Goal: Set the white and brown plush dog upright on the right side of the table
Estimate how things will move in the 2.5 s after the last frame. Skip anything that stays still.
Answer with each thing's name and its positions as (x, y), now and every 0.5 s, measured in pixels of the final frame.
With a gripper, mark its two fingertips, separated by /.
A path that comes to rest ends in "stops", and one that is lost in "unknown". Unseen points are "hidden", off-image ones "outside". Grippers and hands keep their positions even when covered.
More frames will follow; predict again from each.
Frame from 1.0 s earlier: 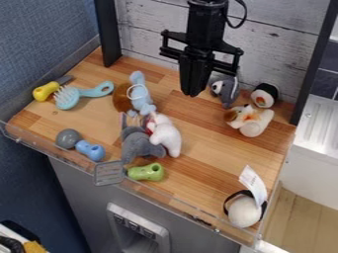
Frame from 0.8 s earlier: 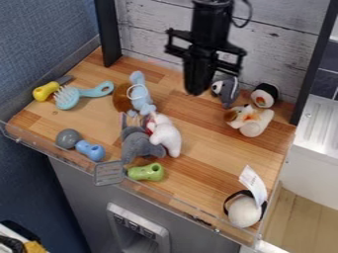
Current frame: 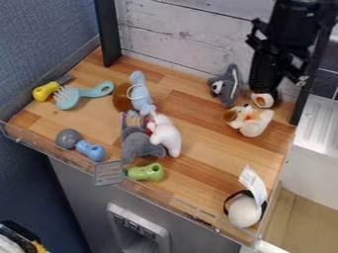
white and brown plush dog: (250, 120) (250, 120) (249, 120) (237, 111) (228, 107) (223, 108)
black robot gripper: (254, 90)/(260, 93) (266, 98)/(273, 101) (255, 120)/(281, 134) (248, 127)/(272, 147) (244, 132)/(262, 151) (245, 134)/(253, 140)

